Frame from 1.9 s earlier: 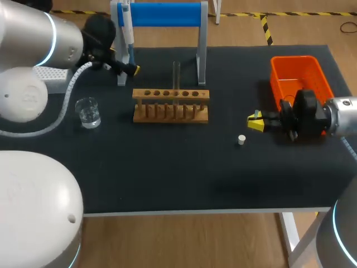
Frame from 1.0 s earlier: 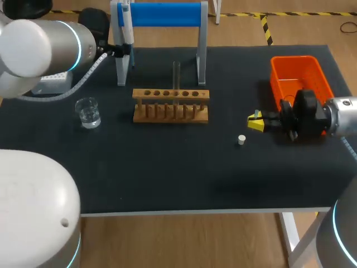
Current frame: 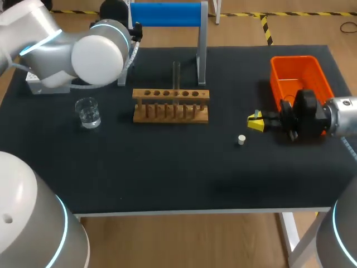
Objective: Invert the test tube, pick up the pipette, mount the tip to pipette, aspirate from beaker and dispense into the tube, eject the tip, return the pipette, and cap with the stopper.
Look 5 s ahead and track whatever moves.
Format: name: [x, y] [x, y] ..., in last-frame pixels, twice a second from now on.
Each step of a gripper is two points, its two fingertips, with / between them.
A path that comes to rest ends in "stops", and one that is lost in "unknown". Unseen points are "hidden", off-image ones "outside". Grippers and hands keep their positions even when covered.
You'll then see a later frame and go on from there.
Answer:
white and blue pipette: [129, 32] [129, 32] [129, 32] [129, 32] [129, 32] [129, 32] [129, 32] [128, 26] [127, 20] stops
robot's left gripper: [106, 22]/[134, 24] [115, 21]/[134, 22] [119, 16]/[133, 17] [121, 15]/[134, 16] [121, 15]/[134, 16] [122, 15]/[134, 16] [123, 15]/[133, 16] [124, 11]/[131, 12] outside outside outside

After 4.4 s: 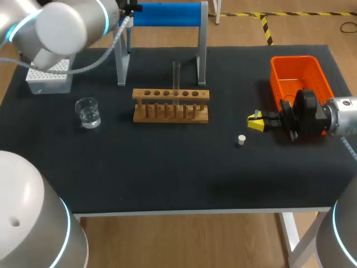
white and blue pipette: [127, 15] [128, 17] [129, 20] [130, 22] [140, 25] [153, 26] [169, 27] [180, 25] [184, 26] stops
robot's left gripper: outside outside outside/[133, 2] [132, 2]/[137, 6] [144, 8]/[147, 13] [156, 4]/[160, 9] [172, 4]/[176, 9] [184, 2]/[189, 7] [189, 3]/[194, 8] stops

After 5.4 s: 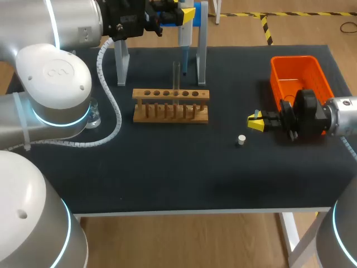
translucent blue pipette tip: [255, 118] [255, 118] [253, 117] [238, 111] [222, 104] [206, 98] [193, 92] [190, 90] [187, 88] [185, 86] [184, 84]
robot's right gripper: [246, 123]/[245, 121] [246, 123]/[245, 121] [245, 123]/[245, 121] [228, 116]/[228, 114] [207, 109]/[207, 108] [193, 101]/[193, 99] [184, 96]/[184, 95] [178, 94]/[178, 92] [177, 93]/[177, 92] [176, 91]/[176, 90] [175, 89]/[175, 88]

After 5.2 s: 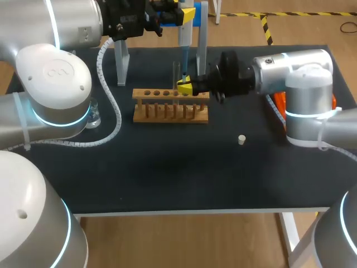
translucent blue pipette tip: [184, 83] [184, 83] [184, 82] [184, 82] [185, 81] [185, 81] [184, 80] [184, 77] stops
robot's right gripper: [175, 88]/[175, 87] [175, 88]/[174, 86] [175, 87]/[175, 86] [176, 87]/[175, 86] [176, 85]/[176, 84] [177, 85]/[177, 83] [175, 84]/[175, 83] [175, 80]/[174, 79] [176, 80]/[176, 78] [191, 106]/[186, 88] [237, 131]/[231, 107]

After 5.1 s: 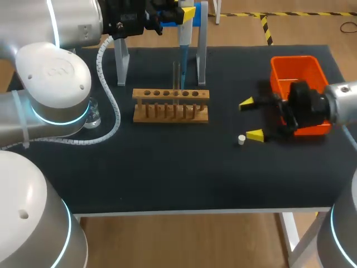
white and blue pipette: [185, 26] [184, 25] [170, 23] [119, 24] [84, 31] [66, 42] [68, 44] [69, 46] stops
translucent blue pipette tip: [183, 76] [182, 76] [170, 75] [124, 76] [93, 80] [80, 90] stops
robot's left gripper: [189, 3]/[194, 8] [189, 3]/[194, 8] outside/[181, 4] [117, 4]/[123, 8] [78, 11]/[85, 14] [61, 23]/[67, 26] [62, 27]/[68, 31] [66, 27]/[71, 32] stops
robot's right gripper: [243, 134]/[237, 109] [251, 139]/[245, 114] [250, 139]/[244, 114] [250, 139]/[245, 114] [250, 139]/[245, 114] [250, 139]/[245, 114] [250, 139]/[245, 114] [250, 139]/[245, 114] [250, 139]/[245, 114] [250, 139]/[245, 114] [236, 140]/[233, 116]

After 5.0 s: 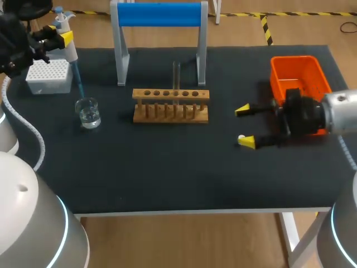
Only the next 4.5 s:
white and blue pipette: [69, 47] [69, 47] [69, 47] [69, 47] [69, 47] [69, 47] [70, 52] [72, 58] [73, 64] [75, 68]
translucent blue pipette tip: [81, 91] [81, 91] [81, 91] [81, 91] [81, 91] [81, 91] [83, 95] [84, 99] [85, 104] [86, 107]
robot's left gripper: [66, 28]/[71, 32] [66, 28]/[71, 32] [66, 28]/[71, 32] [66, 28]/[71, 32] [66, 28]/[71, 32] [66, 28]/[71, 32] [66, 28]/[71, 32] [69, 37]/[74, 41] [70, 45]/[75, 49] [71, 51]/[76, 55]
robot's right gripper: [236, 140]/[233, 116] [193, 141]/[196, 116] [165, 143]/[173, 118] [144, 136]/[155, 112] [131, 134]/[143, 112] stops

